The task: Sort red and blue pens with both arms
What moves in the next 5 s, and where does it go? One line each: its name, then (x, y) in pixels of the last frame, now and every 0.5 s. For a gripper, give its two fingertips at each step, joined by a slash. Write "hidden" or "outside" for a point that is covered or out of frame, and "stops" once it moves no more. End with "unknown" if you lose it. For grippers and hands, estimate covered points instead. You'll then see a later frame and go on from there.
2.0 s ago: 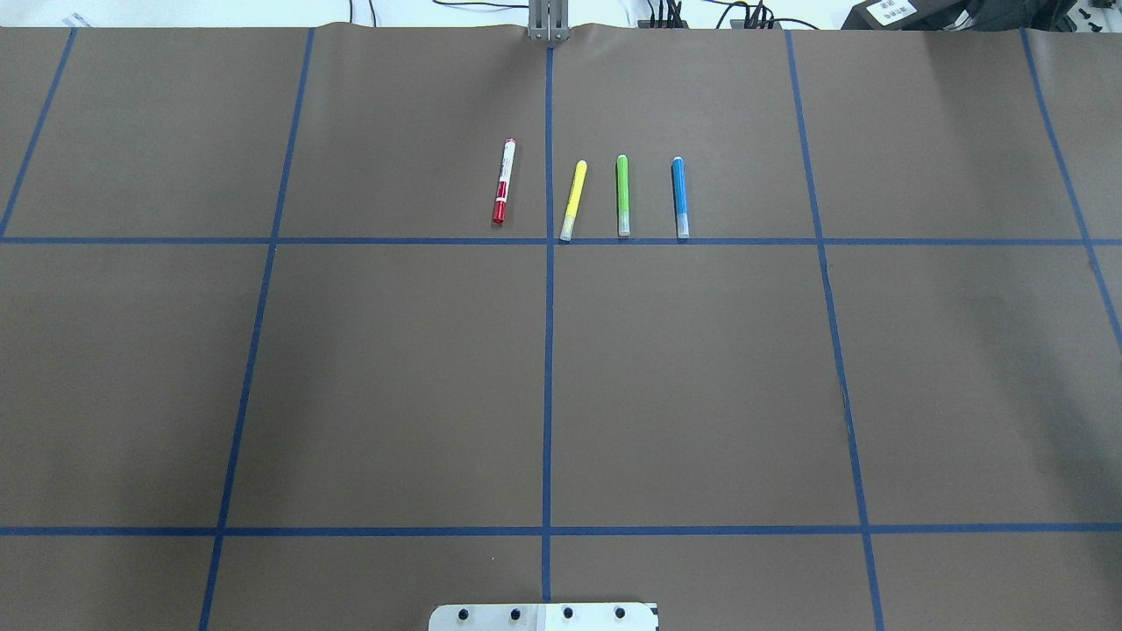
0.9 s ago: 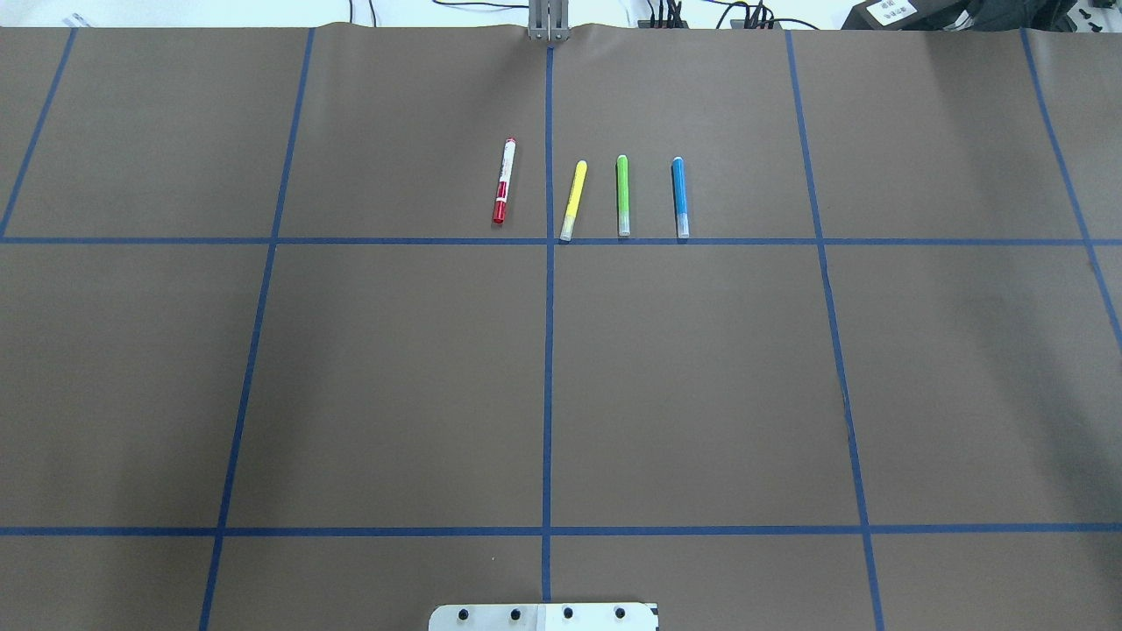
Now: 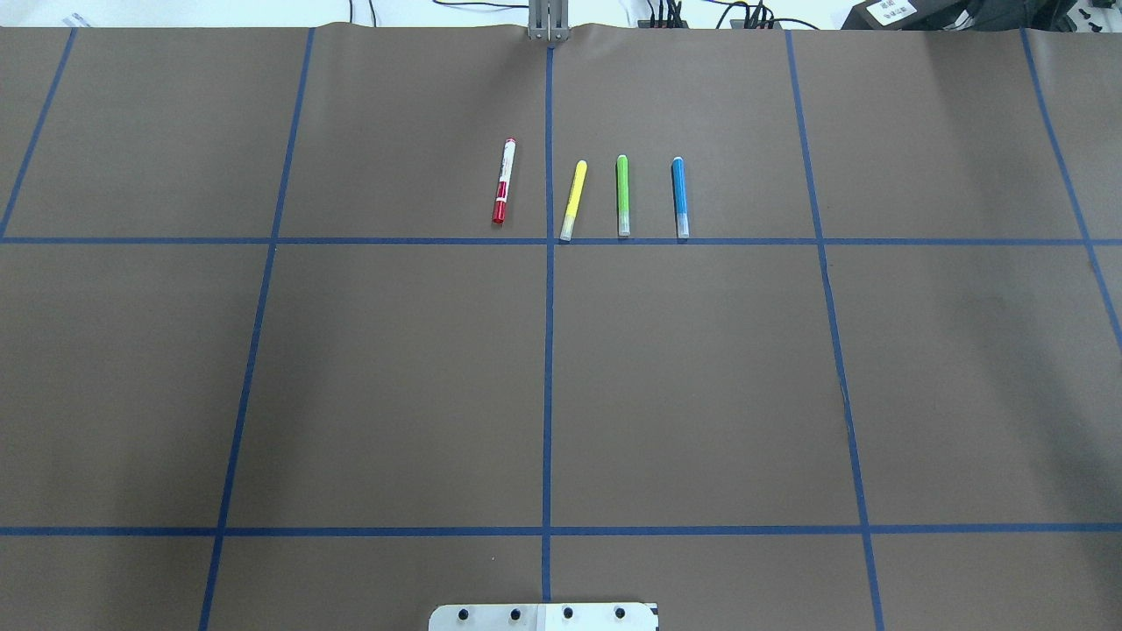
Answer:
robot's left gripper: outside outside outside outside outside outside/(45, 199) (220, 174)/(283, 179) (340, 178)/(398, 183) (431, 192)/(485, 195) (468, 195)/(512, 198) (476, 209)/(515, 212)
robot's right gripper: outside outside outside outside outside outside outside outside outside (1119, 293)/outside (1114, 295)/outside

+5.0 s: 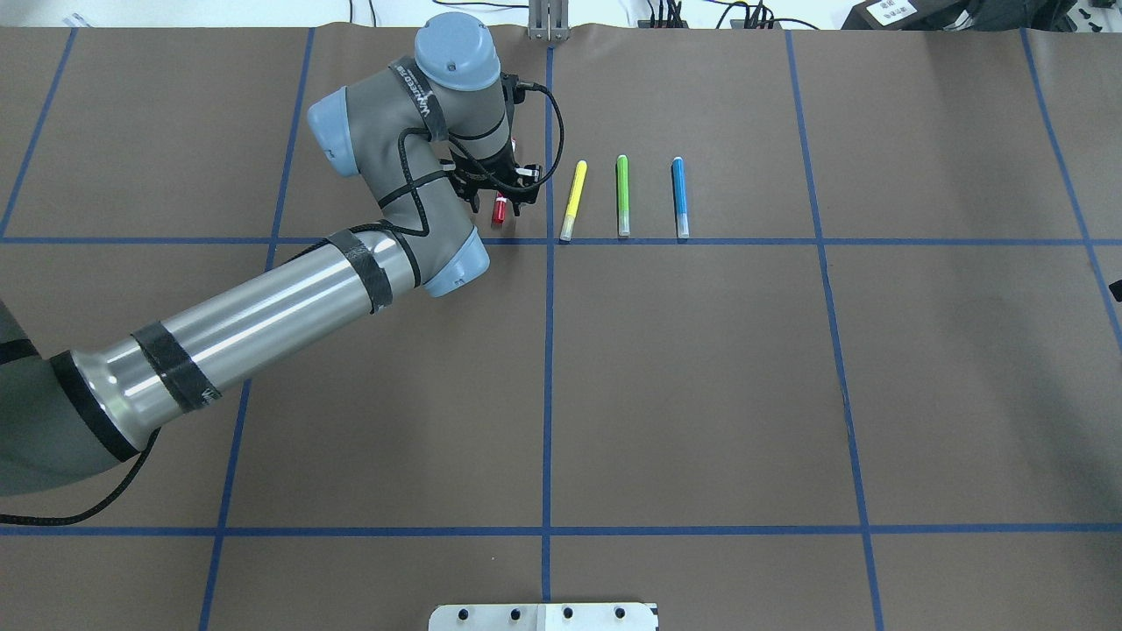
red and white pen: (503, 182) (503, 182) (500, 181) (448, 179) (331, 155) (160, 98) hidden hidden hidden hidden hidden
robot's left gripper: (476, 210)/(515, 213) (482, 217)/(514, 220) (490, 219)/(502, 220) (442, 215)/(454, 216) (320, 195)/(332, 194) (130, 141)/(142, 141) outside outside outside outside outside
robot's right gripper: (1113, 295)/outside (1107, 297)/outside (1105, 298)/outside (1104, 298)/outside (1103, 295)/outside (1089, 291)/outside (1083, 292)/outside (1082, 289)/outside (1073, 295)/outside (1068, 298)/outside (1064, 300)/outside

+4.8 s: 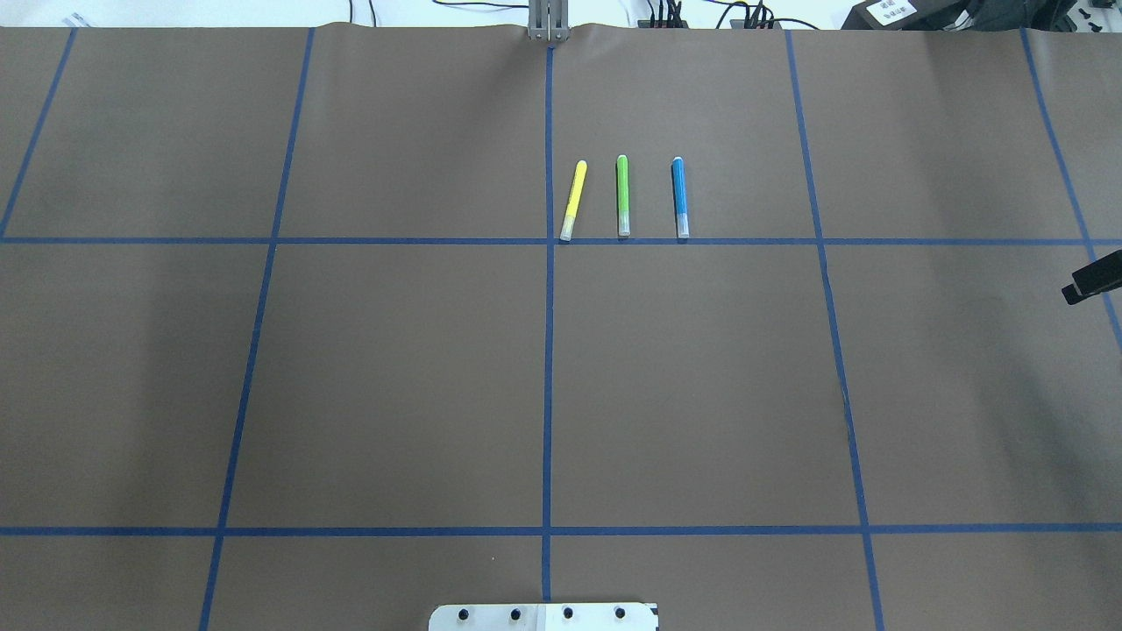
robot's right gripper: (1066, 299)/outside (1061, 299)/outside (1055, 300)/(1116, 287) (1049, 306)/(1110, 293) (1047, 308)/(1107, 295) (1047, 309)/(1108, 296) (1047, 309)/(1108, 296) (1044, 307)/(1105, 294) (1038, 299)/(1098, 286) (1018, 276)/(1079, 263) (930, 234)/(991, 229)

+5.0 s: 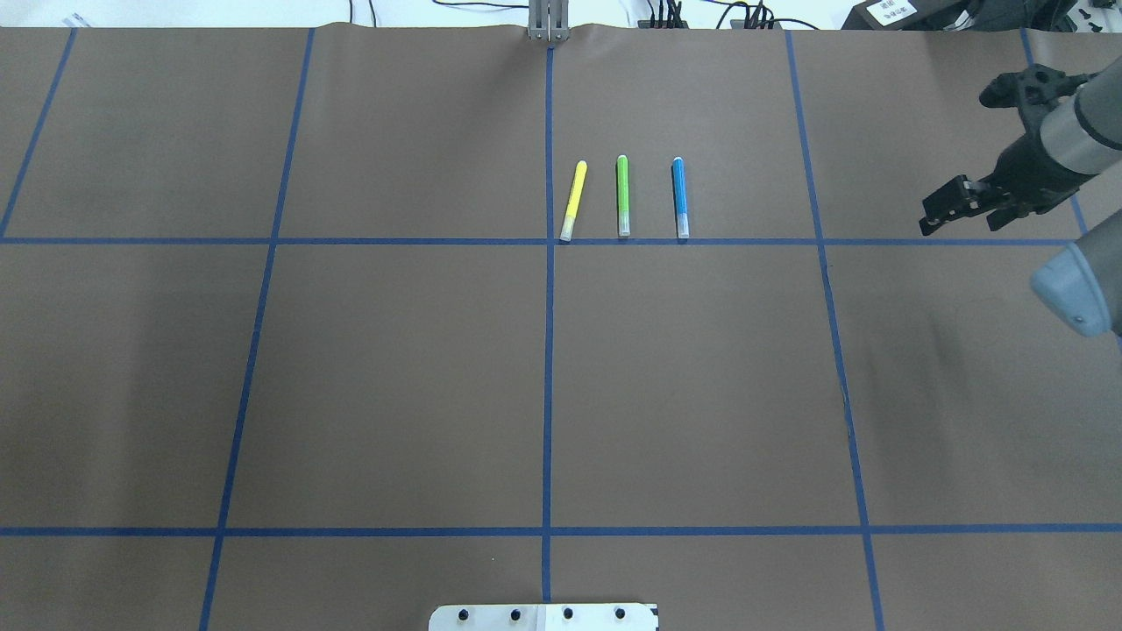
blue pen: (680, 198) (680, 198) (680, 198) (680, 198) (680, 198) (684, 190) (759, 181) (884, 176) (1035, 188) hidden hidden
robot's right gripper: (924, 233)/(986, 228) (803, 199)/(864, 201) (699, 200)/(758, 205) (660, 224)/(710, 229) (667, 232)/(701, 235) (677, 236)/(687, 237) (717, 196)/(728, 199) (844, 204)/(855, 208) (1033, 228)/(1044, 231) outside outside

